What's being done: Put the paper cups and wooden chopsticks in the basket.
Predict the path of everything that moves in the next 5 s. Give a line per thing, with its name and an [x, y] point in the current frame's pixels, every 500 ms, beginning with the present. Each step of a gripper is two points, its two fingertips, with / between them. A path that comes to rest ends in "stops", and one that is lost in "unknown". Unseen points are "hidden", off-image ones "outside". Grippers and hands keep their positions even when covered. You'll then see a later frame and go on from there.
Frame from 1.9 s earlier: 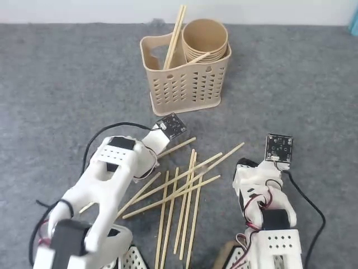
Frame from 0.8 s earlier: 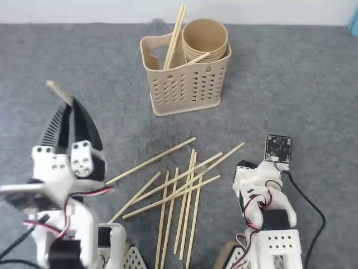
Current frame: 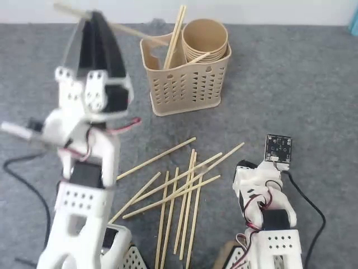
wooden chopstick: [112, 25] [140, 40] [151, 67] stops
wooden chopstick: [151, 161] [151, 161] [151, 161] [151, 161] [151, 161] [151, 161] [151, 160] [147, 158] [142, 155] [144, 145] [124, 116]
left gripper: [87, 14]/[97, 11] [126, 21]/[133, 19] [125, 45]/[162, 44] [116, 104]/[152, 103] [123, 145]/[156, 146] [130, 162]/[160, 166] [134, 165]/[154, 168] [136, 166]/[143, 168] [135, 164]/[139, 165] [134, 157]/[139, 158] [122, 125]/[128, 124]

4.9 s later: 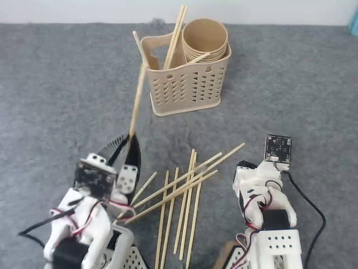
wooden chopstick: [151, 67] [151, 67] [151, 67] [151, 67] [151, 67] [153, 55] stops
wooden chopstick: [133, 125] [88, 81] [103, 84] [140, 40] [161, 39] [156, 53] stops
left gripper: [128, 134]/[134, 133] [98, 90]/[105, 88] [118, 93]/[126, 92] [139, 47]/[146, 46] [156, 17]/[162, 17] [143, 25]/[164, 24] [137, 68]/[151, 66] [131, 110]/[138, 109] [122, 141]/[127, 140] [112, 149]/[116, 149] [104, 148]/[108, 147]
right gripper: [241, 162]/[245, 161] [241, 162]/[245, 161] [241, 162]/[245, 161] [241, 162]/[245, 161] [241, 162]/[245, 161] [241, 162]/[245, 161] [241, 163]/[245, 163] [241, 165]/[245, 164] [242, 169]/[246, 168] [249, 165]/[254, 165] [247, 163]/[258, 165]

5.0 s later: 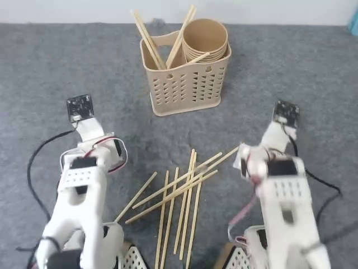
wooden chopstick: [204, 172] [204, 172] [204, 172] [205, 176] [215, 177] [226, 100] [213, 41] [191, 43] [184, 63] [185, 66] [185, 66]
wooden chopstick: [172, 197] [172, 197] [172, 197] [173, 200] [178, 210] [175, 198] stops
right gripper: [247, 163]/[258, 165] [239, 154]/[260, 159] [239, 145]/[256, 152] [242, 147]/[251, 151] [247, 138]/[251, 139] [267, 70]/[271, 68] [257, 19]/[262, 18] [220, 12]/[224, 11] [201, 26]/[217, 27] [205, 88]/[227, 90] [205, 146]/[224, 148]

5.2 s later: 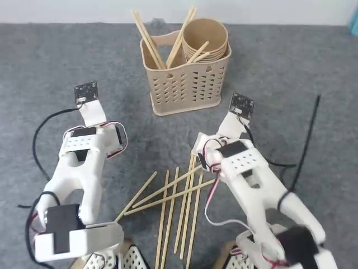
wooden chopstick: [174, 196] [174, 196] [174, 196] [174, 196] [174, 196] [174, 197] [175, 208] [179, 226] [181, 235] stops
left gripper: [103, 147]/[107, 146] [103, 147]/[107, 146] [103, 147]/[107, 146] [103, 147]/[107, 146] [103, 147]/[107, 146] [103, 147]/[107, 146] [103, 147]/[107, 146] [103, 147]/[107, 146] [103, 147]/[107, 146] [93, 145]/[97, 144] [93, 145]/[97, 144]
right gripper: [205, 159]/[223, 161] [209, 166]/[222, 170] [211, 167]/[221, 171] [214, 167]/[219, 169] [214, 165]/[222, 168] [204, 172]/[215, 175] [195, 183]/[207, 184] [191, 191]/[204, 185] [191, 193]/[202, 181] [178, 192]/[188, 174] [178, 182]/[185, 171]

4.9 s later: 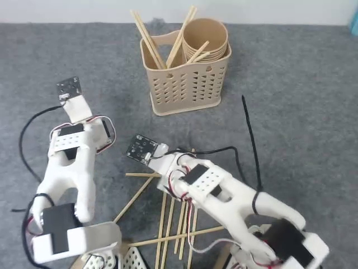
wooden chopstick: [177, 176] [181, 171] [178, 129] [175, 87] [165, 47] [162, 35] [162, 46] [161, 51] stops
right gripper: [177, 184]/[186, 171] [180, 173]/[182, 169] [176, 133]/[181, 130] [172, 92]/[180, 92] [159, 44]/[168, 43] [157, 9]/[165, 8] [161, 9]/[177, 5] [170, 50]/[190, 46] [184, 110]/[202, 107] [198, 170]/[214, 168] [200, 182]/[213, 180]

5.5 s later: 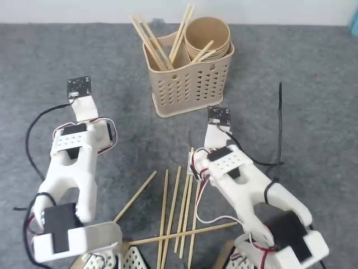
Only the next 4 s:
wooden chopstick: [120, 215] [120, 215] [120, 215] [120, 215] [120, 215] [120, 211] [112, 164] [96, 92] [127, 43]
left gripper: [94, 145]/[98, 145] [95, 146]/[98, 146] [110, 156]/[118, 159] [130, 164]/[143, 171] [142, 174]/[154, 181] [145, 173]/[149, 175] [124, 125]/[128, 126] [90, 39]/[97, 39] [107, 4]/[115, 4]

